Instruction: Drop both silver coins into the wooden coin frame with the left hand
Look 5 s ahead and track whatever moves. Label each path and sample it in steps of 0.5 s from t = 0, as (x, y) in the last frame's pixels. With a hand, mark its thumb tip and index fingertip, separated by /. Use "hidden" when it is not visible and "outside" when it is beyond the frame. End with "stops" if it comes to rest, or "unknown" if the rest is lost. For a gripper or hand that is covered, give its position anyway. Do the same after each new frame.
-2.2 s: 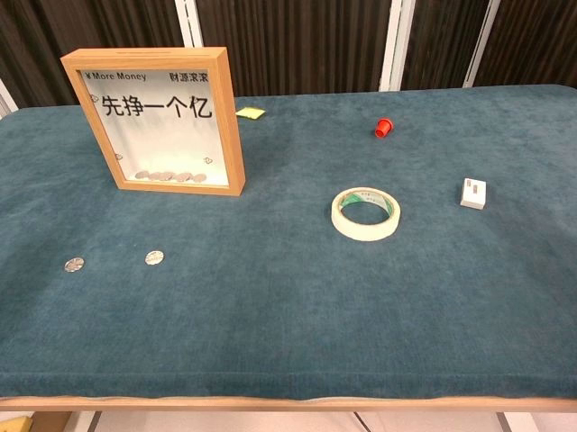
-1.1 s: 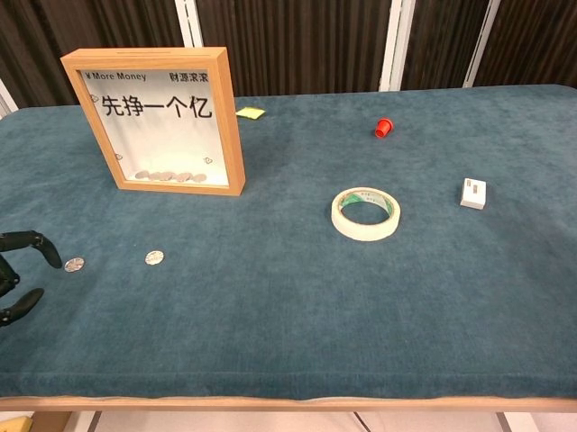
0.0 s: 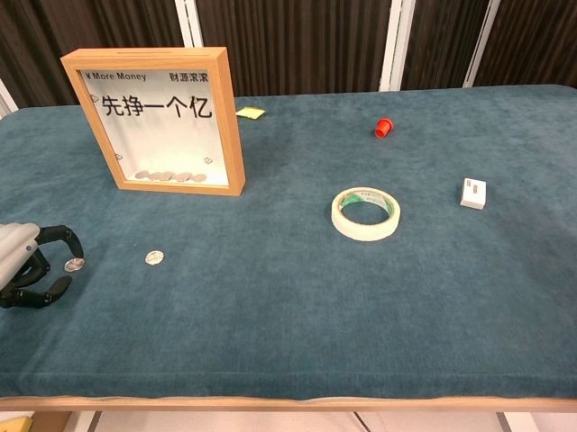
silver coin: (74, 265) (74, 265) (74, 264) (73, 262) (69, 262) (66, 263) (68, 260) (66, 247) (44, 68) (114, 7) (147, 29)
left hand: (69, 277)/(80, 257) (70, 276)/(79, 262) (67, 274)/(78, 262) (65, 269)/(77, 260) (66, 265)/(72, 261) (65, 265)/(68, 261) (67, 263)/(68, 257) (65, 250)/(65, 245) (40, 71)/(40, 61) (111, 4)/(112, 1) (145, 24)/(145, 20)

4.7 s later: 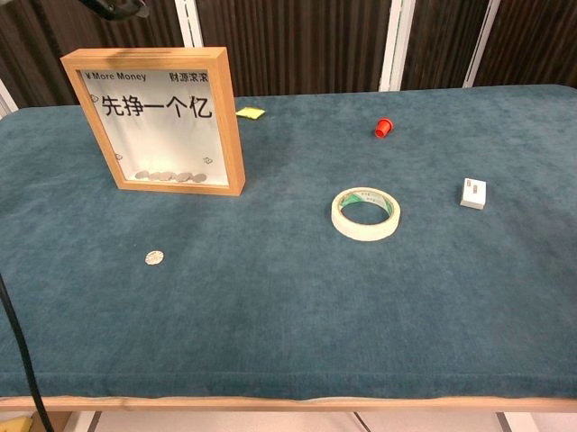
silver coin: (142, 11) (151, 41) (151, 47) hidden (194, 178) stops
left hand: (140, 6)/(141, 2) (149, 36)/(149, 31) (149, 43)/(150, 38) (142, 39)/(156, 24) (115, 49)/(130, 28) (51, 205)/(79, 165) (106, 262)/(128, 229) (143, 268)/(160, 243) (144, 272)/(159, 250) (144, 273)/(157, 253) (145, 269)/(157, 254)

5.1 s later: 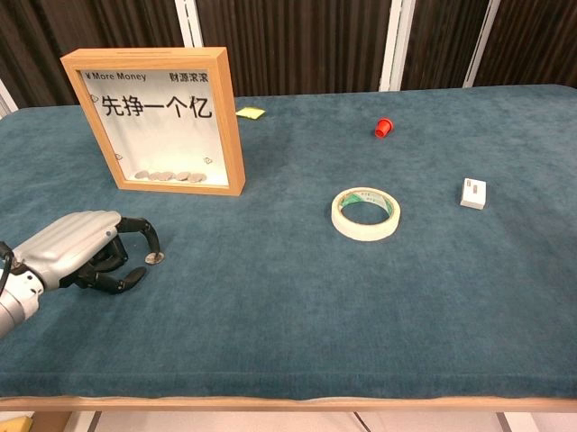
silver coin: (154, 257) (154, 254) (147, 257) (148, 254) (135, 213) (102, 118) (101, 49) (123, 30) (133, 43) (133, 47) (136, 48)
left hand: (144, 268)/(156, 254) (145, 265)/(156, 252) (145, 260)/(151, 252) (146, 256)/(150, 247) (133, 215)/(134, 210) (99, 119)/(101, 113) (98, 47)/(99, 41) (121, 26)/(122, 20) (131, 39)/(133, 34) (131, 41)/(133, 37) (133, 43)/(136, 39)

